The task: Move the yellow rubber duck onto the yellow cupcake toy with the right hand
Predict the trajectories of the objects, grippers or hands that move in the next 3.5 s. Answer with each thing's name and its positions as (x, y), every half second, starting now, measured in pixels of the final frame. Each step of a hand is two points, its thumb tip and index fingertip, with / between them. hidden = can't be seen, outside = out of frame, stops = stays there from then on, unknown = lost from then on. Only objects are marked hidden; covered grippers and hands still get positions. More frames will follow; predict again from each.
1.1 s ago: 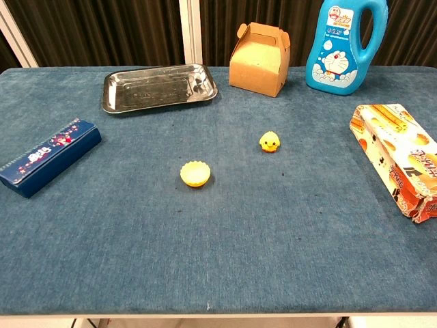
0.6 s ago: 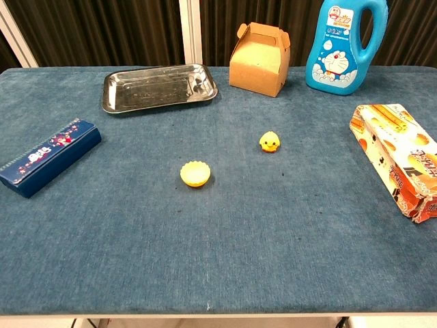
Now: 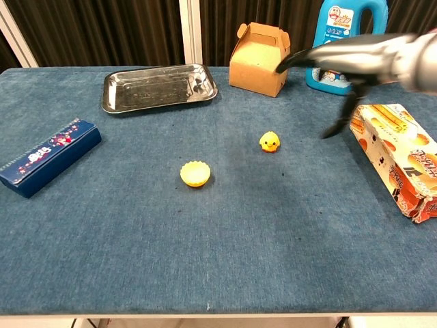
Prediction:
yellow rubber duck: (270, 141) (270, 141) (268, 140) (246, 130) (210, 144) (195, 162) (193, 168) (194, 170)
right robot hand: (323, 136)/(277, 71) (275, 154)/(253, 126) (270, 149)/(261, 133) (248, 138)/(239, 122) (213, 153)/(203, 137) (197, 168)/(184, 152) (245, 138)/(223, 104) (331, 83)/(296, 19)

